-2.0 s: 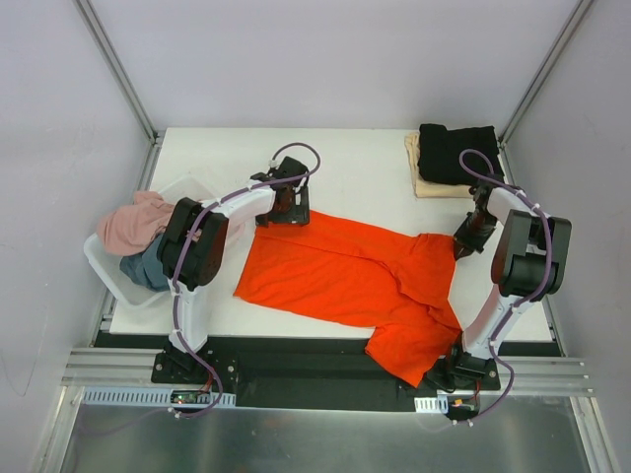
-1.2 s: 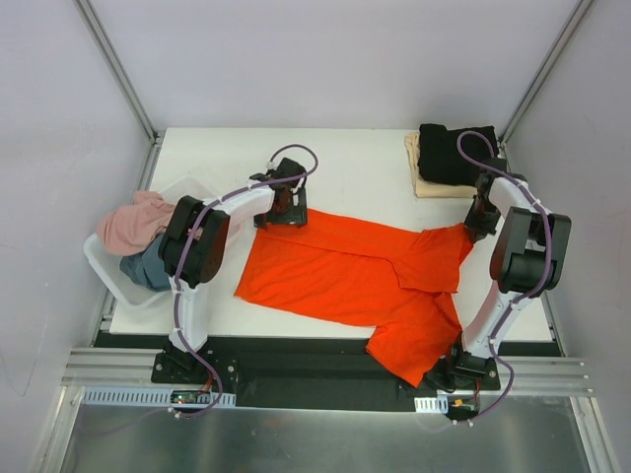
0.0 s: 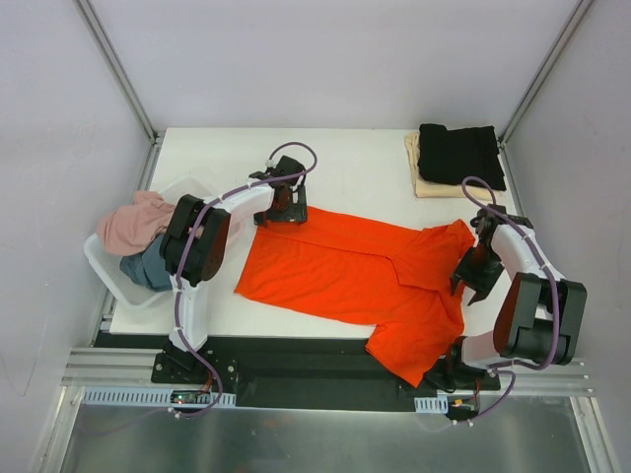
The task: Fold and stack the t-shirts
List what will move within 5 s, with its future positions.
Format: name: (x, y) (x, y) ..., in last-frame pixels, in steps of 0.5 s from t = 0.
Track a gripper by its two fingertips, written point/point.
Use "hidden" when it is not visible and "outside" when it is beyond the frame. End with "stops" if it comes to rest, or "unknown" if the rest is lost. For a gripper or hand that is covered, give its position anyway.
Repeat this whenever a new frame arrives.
orange t-shirt: (364, 279) (365, 278) (370, 269) (370, 269) (370, 269) (371, 261) stops
robot's left gripper: (266, 223)/(297, 222) (265, 223)/(296, 221) (260, 221)/(291, 218) (264, 222)/(294, 219) (265, 222)/(295, 219) (263, 220)/(293, 216) (265, 212)/(295, 207) (256, 225)/(288, 218) (245, 245)/(279, 238) stops
robot's right gripper: (455, 294)/(470, 303) (464, 295)/(465, 295) (480, 273)/(491, 279) (456, 238)/(469, 248) (455, 233)/(459, 236) (465, 222)/(468, 225) (462, 212)/(474, 219) (451, 249)/(465, 259) (448, 250)/(456, 256) (452, 249)/(452, 249) (448, 253)/(448, 253)

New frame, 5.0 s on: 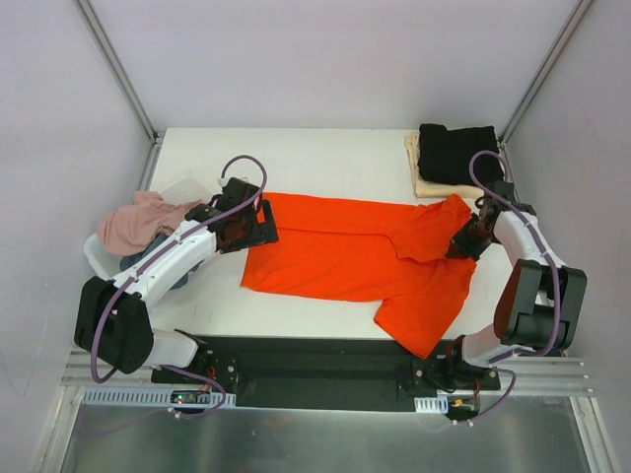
robot's left gripper: (241, 246)/(274, 239) (241, 246)/(274, 239) (234, 277)/(267, 267) (231, 296)/(248, 283) (236, 293)/(245, 284) (245, 286)/(245, 286) (246, 285)/(247, 285) (248, 282)/(249, 282) (248, 282)/(249, 281) (249, 279)/(249, 278) (249, 275)/(249, 274)
robot's right gripper: (447, 255)/(448, 255) (448, 256)/(464, 272) (411, 260)/(445, 271) (405, 271)/(439, 277) (403, 279)/(438, 283) (389, 299)/(423, 295) (384, 350)/(413, 337) (401, 355)/(422, 347) (411, 350)/(418, 347) (411, 347)/(411, 347) (419, 305)/(419, 305)

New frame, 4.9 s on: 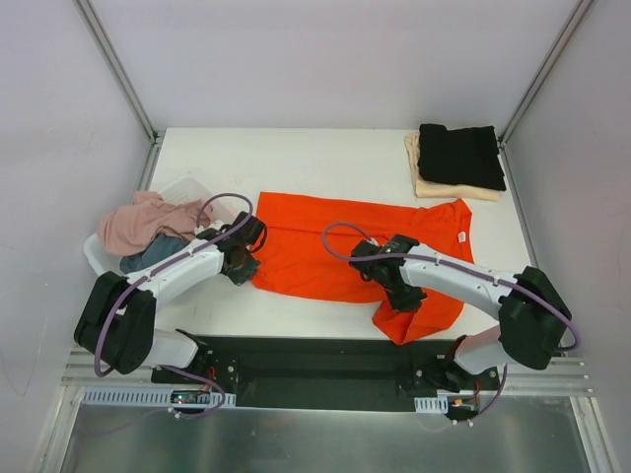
orange t-shirt: (371, 258) (372, 255) (370, 249) (368, 243) stops
robot's left gripper: (248, 276)/(249, 276) (253, 261)/(253, 260) (253, 248)/(253, 248) (251, 232)/(252, 232) (247, 232)/(268, 215) (263, 232)/(293, 216) (267, 239)/(298, 226) (266, 245)/(297, 232) (265, 245)/(297, 234) (265, 251)/(296, 241) (259, 256)/(290, 246)
robot's right gripper: (415, 309)/(416, 309) (432, 288)/(432, 288) (446, 248)/(446, 248) (448, 220)/(448, 220) (429, 207)/(447, 199) (425, 248)/(440, 247) (411, 255)/(423, 257) (421, 240)/(421, 240) (400, 215)/(415, 207) (437, 232)/(456, 232) (423, 244)/(432, 245)

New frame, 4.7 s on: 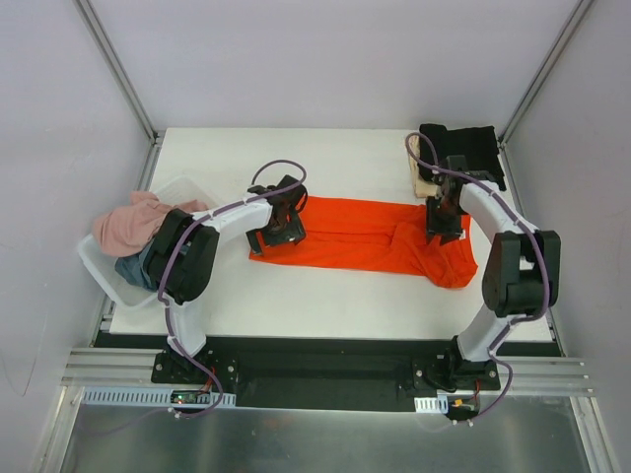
robot's right gripper: (429, 242)/(441, 243) (418, 241)/(422, 242) (427, 226)/(427, 226) (426, 242)/(432, 242) (419, 245)/(428, 246) (424, 240)/(424, 240) (431, 222)/(431, 222) (423, 237)/(432, 237) (416, 243)/(423, 244) (425, 237)/(426, 237) (433, 210)/(433, 210)

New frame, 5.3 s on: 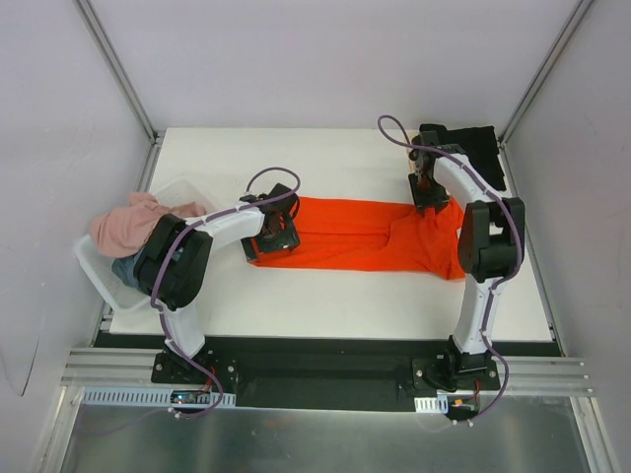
orange t-shirt: (365, 236) (365, 236) (365, 237) (367, 248) (356, 278) (336, 265) (335, 264) (339, 256) (342, 251) stops
robot's left gripper: (255, 259)/(285, 249) (258, 251)/(290, 241) (273, 235)/(303, 227) (266, 263)/(297, 255) (268, 322)/(302, 314) (280, 294)/(315, 285) (268, 273)/(302, 267) (285, 283)/(318, 279) (310, 276)/(342, 266) (315, 286)/(348, 278) (287, 290)/(320, 283)
robot's right gripper: (425, 215)/(436, 212) (417, 223)/(449, 228) (417, 240)/(444, 256) (424, 243)/(448, 262) (400, 231)/(430, 241) (371, 197)/(399, 202) (382, 233)/(414, 237) (369, 216)/(399, 219) (364, 191)/(391, 194) (364, 190)/(390, 193) (346, 243)/(376, 244)

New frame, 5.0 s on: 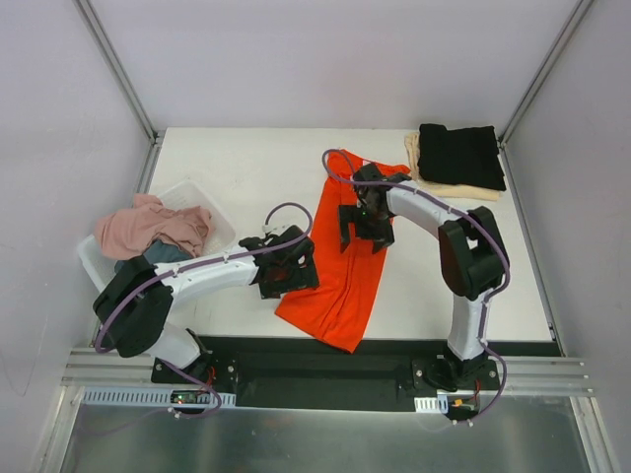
orange t-shirt: (346, 250) (354, 238) (359, 232) (359, 232) (359, 232) (359, 232) (356, 242) (357, 232) (357, 222) (358, 215) (358, 213)
robot's left gripper: (282, 294)/(315, 287) (275, 300)/(309, 291) (285, 303)/(316, 296) (300, 305)/(316, 301) (316, 308)/(319, 307) (316, 310)/(320, 308) (313, 320)/(313, 320) (316, 307)/(316, 307) (326, 246)/(327, 246) (328, 222)/(329, 222) (326, 219)/(329, 218)
robot's right gripper: (344, 250)/(374, 251) (353, 236)/(384, 236) (363, 225)/(396, 221) (395, 268)/(429, 275) (393, 312)/(415, 319) (391, 315)/(400, 318) (385, 331)/(385, 331) (383, 314)/(383, 314) (385, 258)/(385, 258) (395, 237)/(395, 237) (392, 228)/(393, 229)

